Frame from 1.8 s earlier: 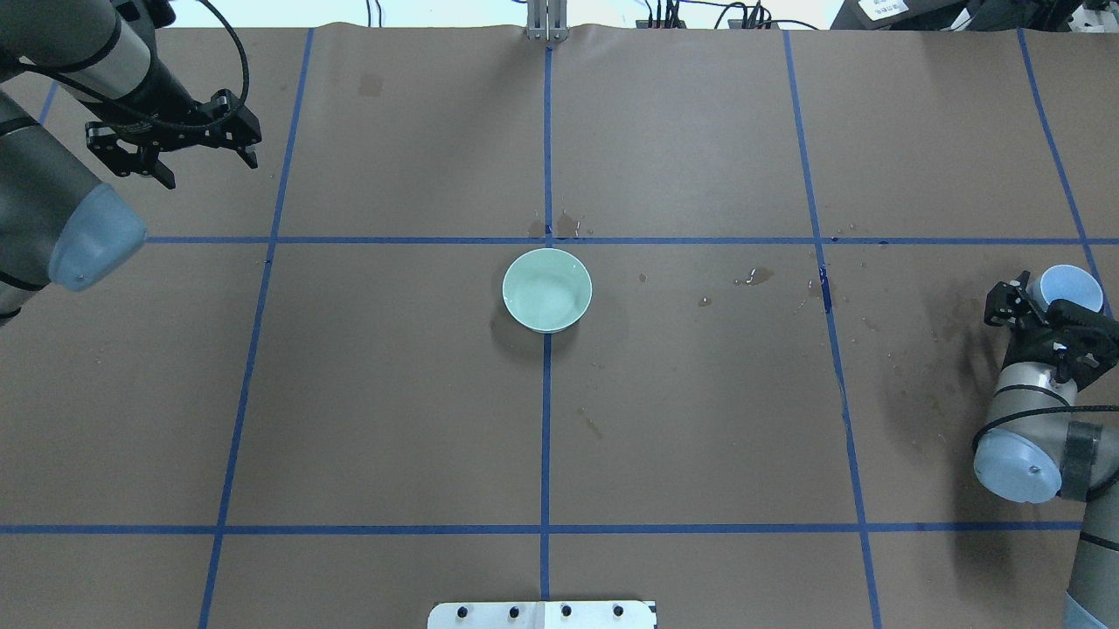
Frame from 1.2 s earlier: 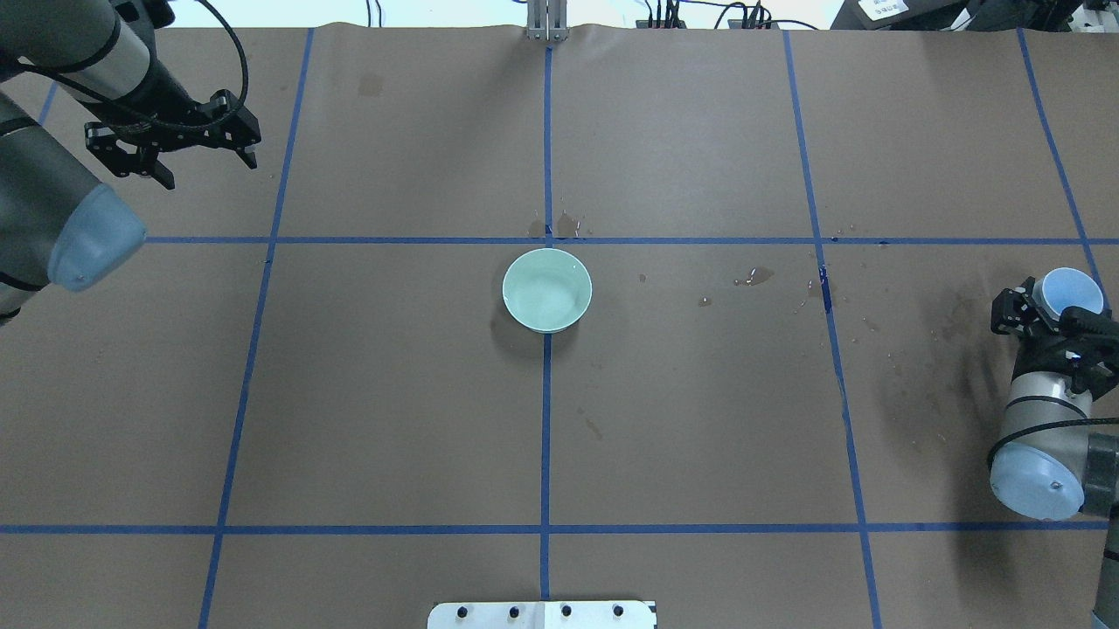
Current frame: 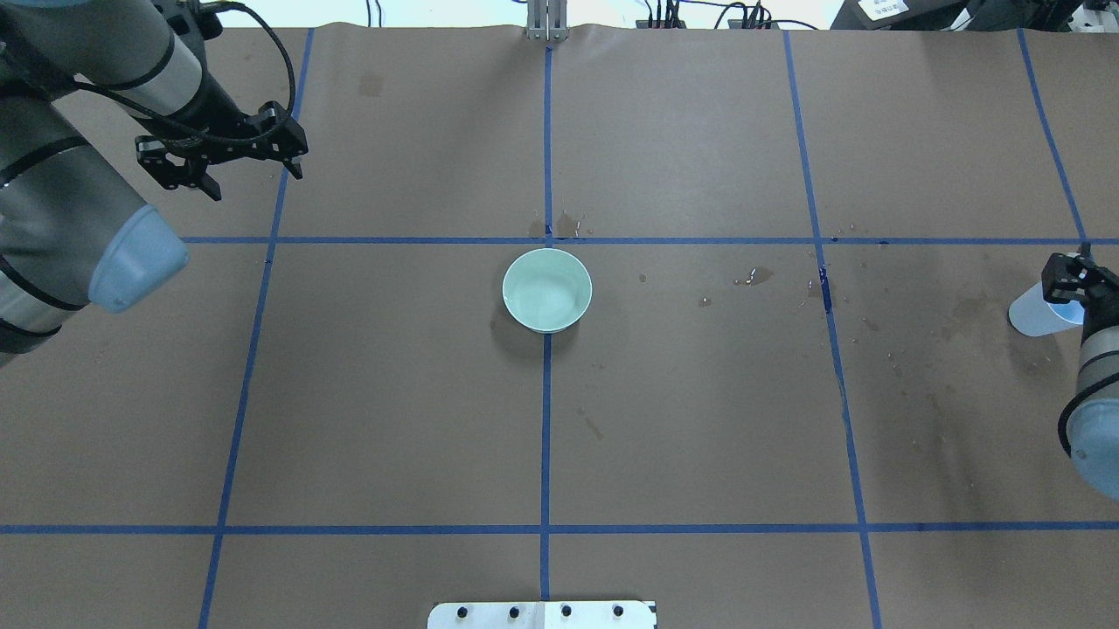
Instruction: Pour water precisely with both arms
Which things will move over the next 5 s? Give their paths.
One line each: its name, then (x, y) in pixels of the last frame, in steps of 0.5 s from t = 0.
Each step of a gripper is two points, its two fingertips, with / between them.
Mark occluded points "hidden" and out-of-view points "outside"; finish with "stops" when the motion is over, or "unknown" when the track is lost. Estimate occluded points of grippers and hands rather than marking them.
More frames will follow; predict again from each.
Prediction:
pale green bowl: (547, 290) (547, 290) (547, 290) (547, 290) (547, 290) (547, 290) (555, 291) (550, 279) (448, 247) (298, 236) (221, 263)
robot's left gripper: (221, 192)/(295, 174) (316, 219)/(385, 196) (395, 252)/(458, 230) (457, 283)/(518, 265) (481, 296)/(536, 282) (496, 308)/(533, 299) (514, 306)/(518, 305) (514, 290)/(516, 289) (416, 258)/(418, 257) (236, 238)/(237, 237) (100, 265)/(101, 265)
robot's right gripper: (1089, 249)/outside outside outside outside outside outside outside outside outside outside outside

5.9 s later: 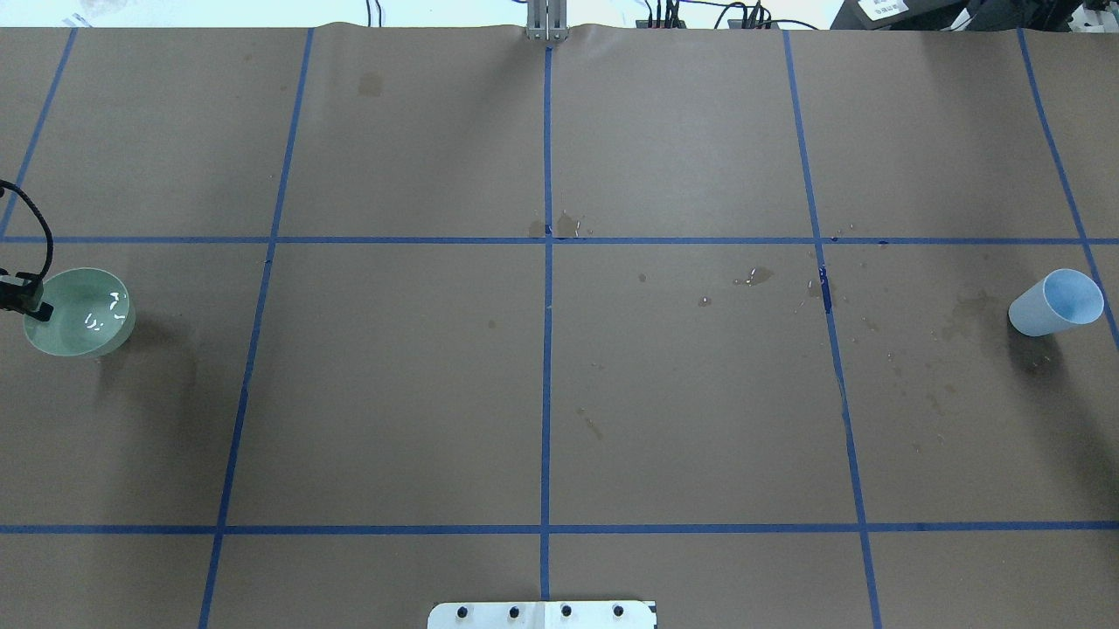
robot's left gripper: (43, 314)/(45, 314) (39, 319)/(41, 319) (37, 322)/(38, 322) (31, 324)/(43, 324) (9, 306)/(68, 310) outside/(59, 270) outside outside outside stops

